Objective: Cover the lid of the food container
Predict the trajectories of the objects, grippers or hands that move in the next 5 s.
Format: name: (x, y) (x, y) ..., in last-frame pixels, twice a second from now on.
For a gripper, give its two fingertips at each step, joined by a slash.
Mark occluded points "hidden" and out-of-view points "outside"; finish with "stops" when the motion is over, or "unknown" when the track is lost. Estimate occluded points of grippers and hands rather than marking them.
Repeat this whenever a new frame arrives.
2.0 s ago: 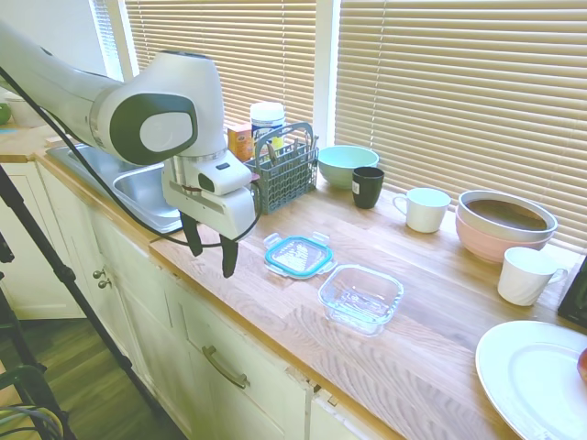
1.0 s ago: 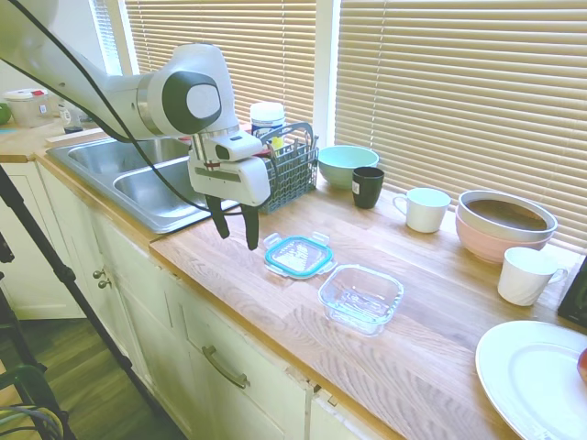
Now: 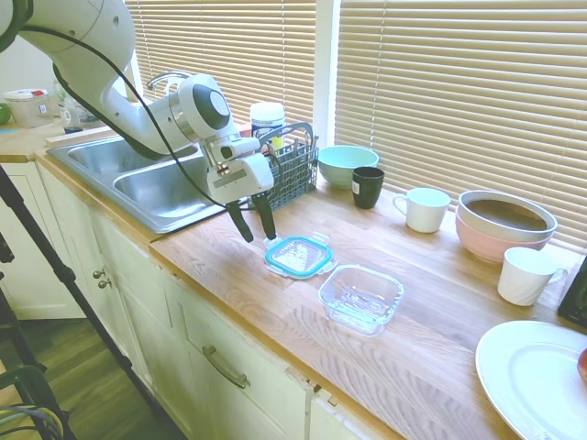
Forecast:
clear lid with teal rim: (299, 256) (299, 256) (299, 256) (299, 256) (300, 256) (303, 259) (308, 262) (309, 265) (298, 258) (278, 243) (263, 231)
gripper: (271, 234)/(251, 237) (277, 236)/(259, 242) (286, 232)/(267, 239) (289, 233)/(271, 240) (291, 235)/(273, 241) (290, 239)/(275, 245) (287, 245)/(279, 248) (287, 248)/(282, 250) (282, 240)/(282, 240) (260, 210)/(260, 210) (247, 194)/(247, 194)

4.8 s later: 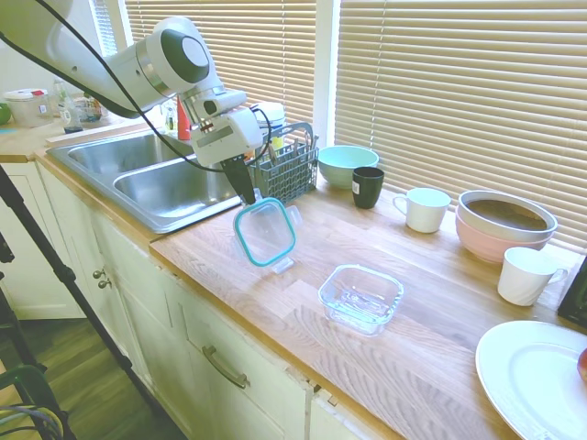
clear lid with teal rim: (265, 232) (259, 231) (263, 235) (288, 247) (311, 258) (322, 258) (342, 256) (345, 267) (349, 277) (360, 280) (375, 279)
glass food container: (360, 299) (360, 299) (360, 299) (360, 299) (360, 299) (361, 299) (362, 298) (364, 300) (368, 301) (375, 301) (384, 299)
gripper: (251, 199)/(251, 199) (243, 197)/(243, 197) (253, 200)/(253, 200) (282, 210)/(282, 210) (307, 223)/(307, 223) (328, 221)/(328, 221) (354, 227)/(354, 227) (368, 244)/(368, 244) (383, 269)/(383, 269) (396, 276)/(396, 276) (411, 299)/(411, 299)

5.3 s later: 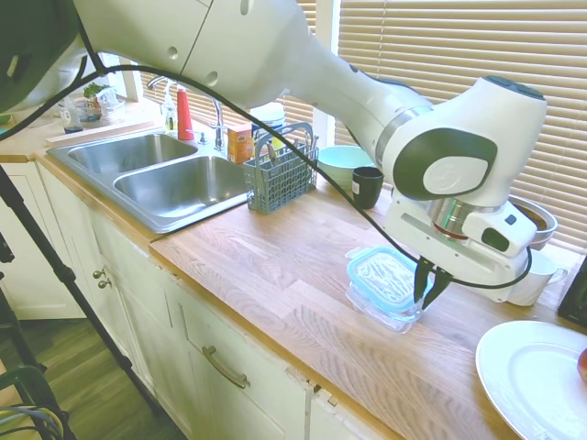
clear lid with teal rim: (386, 278) (387, 278) (392, 283) (397, 288) (401, 288) stops
glass food container: (390, 297) (392, 296) (395, 300) (398, 304) stops
gripper: (421, 301)/(421, 301) (426, 292)/(426, 292) (433, 296)/(433, 296) (436, 310)/(436, 310) (443, 302)/(443, 302) (441, 306)/(441, 306) (440, 308)/(440, 308) (443, 312)/(443, 312) (442, 312)/(442, 312) (446, 319)/(443, 317) (456, 327)/(436, 313)

